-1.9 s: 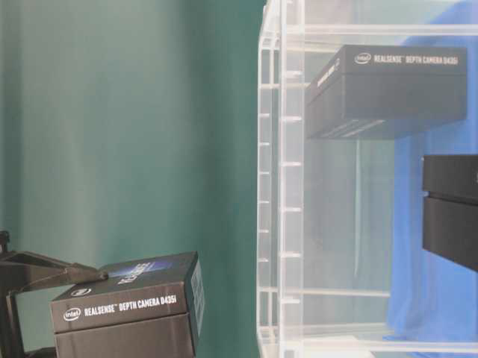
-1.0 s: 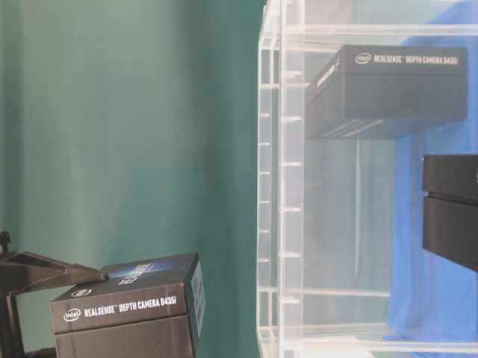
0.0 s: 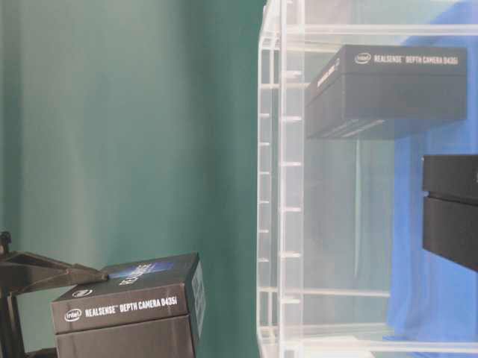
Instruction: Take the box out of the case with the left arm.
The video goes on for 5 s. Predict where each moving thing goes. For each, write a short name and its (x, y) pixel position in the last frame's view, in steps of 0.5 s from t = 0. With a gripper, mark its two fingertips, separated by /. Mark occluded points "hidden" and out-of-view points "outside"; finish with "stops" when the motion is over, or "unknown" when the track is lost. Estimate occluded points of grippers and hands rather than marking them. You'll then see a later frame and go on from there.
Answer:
black RealSense camera box: (129, 315) (129, 315) (132, 324) (143, 344) (175, 355) hidden (366, 354) hidden hidden hidden hidden
robot's left gripper: (110, 340)/(101, 282) (109, 340)/(101, 282) (113, 344)/(104, 285) outside/(94, 338) outside outside outside outside outside outside outside

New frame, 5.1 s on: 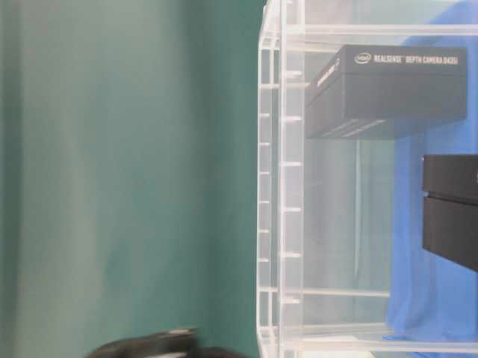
robot's left gripper: outside outside outside outside outside outside outside outside outside outside/(187, 273) (215, 249)/(201, 157)

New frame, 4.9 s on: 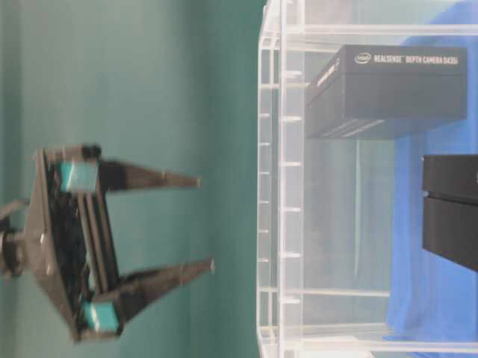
robot's left gripper: (209, 269)/(195, 176) (247, 153)/(229, 61) (253, 138)/(239, 46) (257, 139)/(245, 47) (258, 139)/(246, 47) (258, 140)/(246, 48) (292, 145)/(284, 53) (320, 150)/(309, 63) (342, 149)/(330, 62) (356, 148)/(344, 60) (353, 118)/(342, 61)

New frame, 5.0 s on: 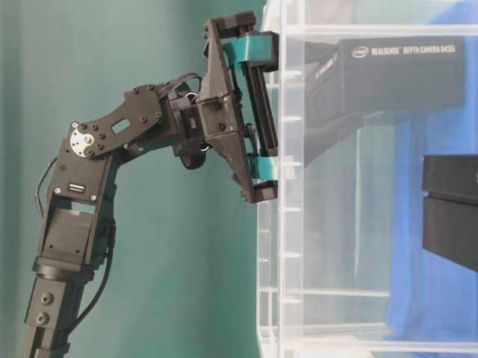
black RealSense camera box: (384, 83) (385, 86) (298, 114) (212, 118) (143, 121) (144, 121) (146, 120) (148, 119) (149, 118) (149, 117) (130, 95)
robot's left gripper: (353, 118)/(342, 61) (354, 127)/(345, 70) (265, 151)/(256, 94) (169, 149)/(155, 91) (129, 158)/(114, 99) (129, 158)/(114, 99) (129, 157)/(114, 99) (128, 156)/(113, 100) (128, 156)/(113, 99) (127, 156)/(112, 99) (113, 144)/(95, 81)

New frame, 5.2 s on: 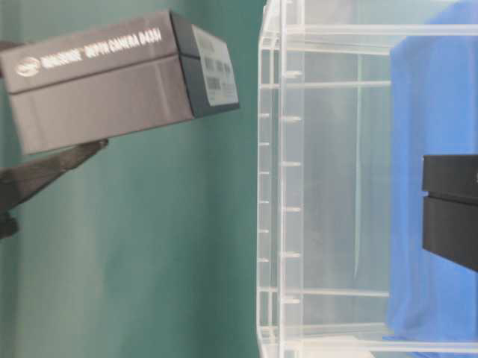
black RealSense camera box: (118, 81) (110, 64) (131, 56) (271, 60) (424, 62) (434, 57) (444, 53) (452, 47) (459, 40) stops
robot's left gripper: (99, 136)/(78, 63) (51, 137)/(19, 35) (56, 138)/(24, 36) (216, 124)/(190, 18) (412, 137)/(389, 27) (460, 123)/(438, 9) (453, 102)/outside (456, 130)/outside (424, 145)/outside (208, 108)/outside (225, 130)/outside

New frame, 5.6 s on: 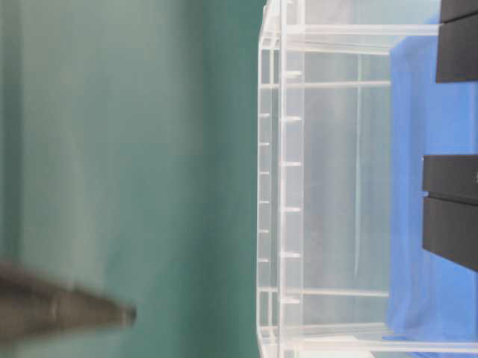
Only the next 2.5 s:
robot's left gripper: outside/(126, 282) outside outside outside outside outside

